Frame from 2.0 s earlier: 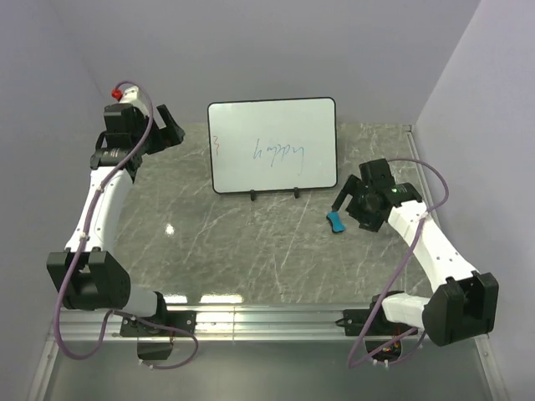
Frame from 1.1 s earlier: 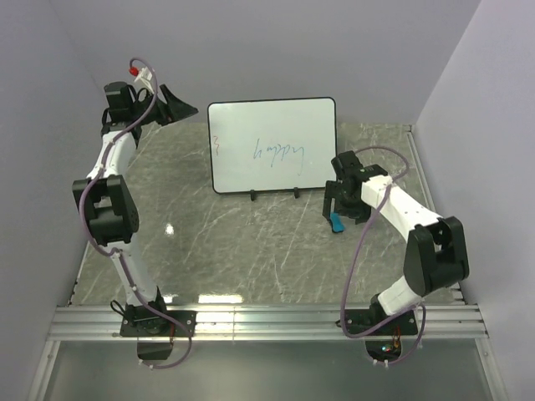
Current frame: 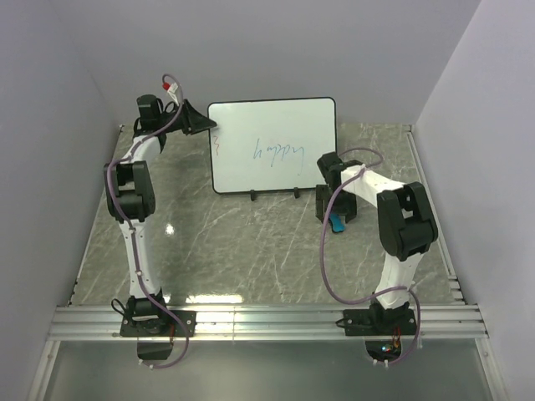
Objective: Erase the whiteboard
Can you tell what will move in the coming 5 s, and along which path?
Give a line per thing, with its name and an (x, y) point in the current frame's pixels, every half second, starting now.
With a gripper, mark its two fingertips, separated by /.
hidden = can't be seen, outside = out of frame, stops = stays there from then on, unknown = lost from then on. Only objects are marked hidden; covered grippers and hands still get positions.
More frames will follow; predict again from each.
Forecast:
black-framed whiteboard: (273, 145) (274, 145) (274, 145) (278, 146) (282, 148) stops
blue eraser: (335, 222) (328, 218) (304, 175) (261, 168) (226, 163) (221, 164) (230, 173) (242, 189) (241, 173) (241, 158) (247, 150)
robot's left gripper: (212, 126)/(215, 123) (216, 125)/(217, 125) (215, 130)/(216, 129) (216, 130)/(217, 130) (223, 139)/(224, 139) (220, 147)/(222, 147) (221, 148)/(222, 147) (225, 145)/(226, 145) (227, 145)/(229, 145) (227, 151)/(229, 151) (229, 159)/(230, 159)
robot's right gripper: (324, 221)/(345, 221) (323, 223)/(332, 223) (296, 169)/(305, 170) (244, 160)/(252, 160) (221, 162)/(229, 163) (218, 162)/(225, 164) (224, 168)/(232, 171) (242, 205)/(250, 206) (235, 182)/(243, 184) (231, 154)/(238, 157) (251, 143)/(259, 146)

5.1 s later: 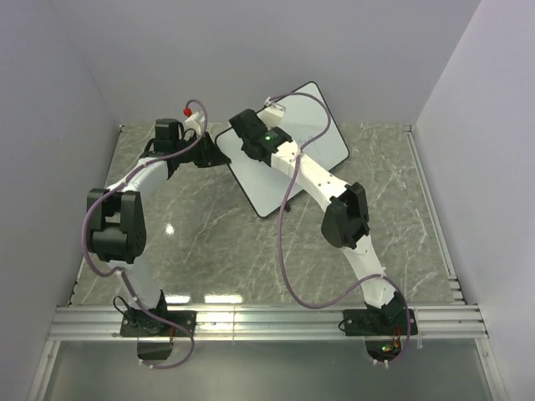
blue eraser: (250, 150) (273, 159) (276, 174) (279, 142) (279, 152) (287, 164) (297, 140) (275, 169) (295, 158) (299, 152) (295, 146)
robot's right gripper: (254, 145)/(261, 148) (267, 157)/(274, 161) (272, 174)/(278, 177) (279, 149)/(284, 154) (275, 137)/(280, 142) (275, 176)/(281, 181) (300, 131)/(304, 137) (262, 173)/(267, 179) (291, 156)/(295, 162) (314, 136)/(318, 141) (279, 151)/(283, 157)

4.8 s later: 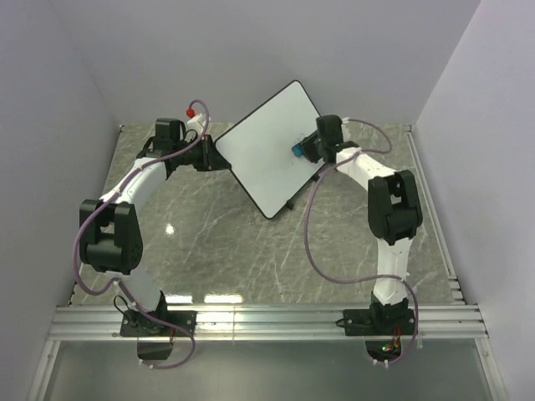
blue eraser: (302, 148) (285, 142) (311, 125) (303, 137) (288, 147) (301, 135) (309, 143) (298, 161) (299, 164) (325, 162) (319, 140)
robot's right gripper: (297, 146)/(300, 152) (281, 138)/(285, 143) (307, 123)/(310, 129) (297, 135)/(300, 141) (282, 149)/(286, 155) (293, 140)/(296, 147) (306, 131)/(308, 137) (292, 164)/(295, 170) (296, 161)/(299, 167) (321, 160)/(324, 166) (315, 137)/(318, 143)

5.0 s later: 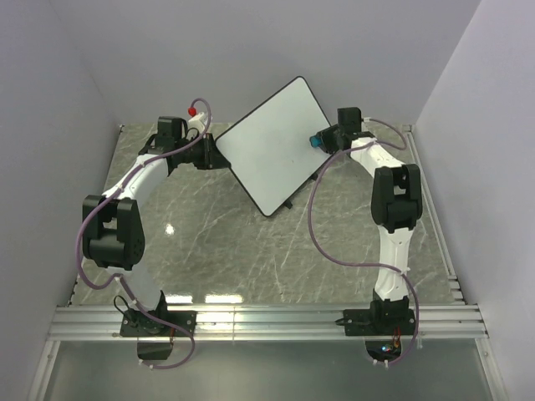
blue eraser: (319, 140) (318, 145) (314, 147) (304, 159) (294, 172) (311, 185) (323, 199) (328, 206) stops
robot's left gripper: (229, 165)/(230, 165) (229, 165)/(230, 165) (229, 165)/(231, 165) (228, 165)/(230, 165) (228, 165)/(230, 165) (231, 164)/(232, 164) (226, 166)/(233, 166) (219, 163)/(229, 164) (186, 161)/(208, 160) (162, 184)/(188, 175) (146, 158)/(174, 147)
robot's right gripper: (315, 137)/(318, 143) (321, 163)/(323, 169) (310, 144)/(313, 150) (288, 153)/(290, 160) (278, 169)/(282, 175) (311, 182)/(316, 187) (314, 187)/(333, 204) (315, 182)/(335, 198) (337, 157)/(359, 172) (363, 177)/(387, 188) (358, 178)/(382, 190)

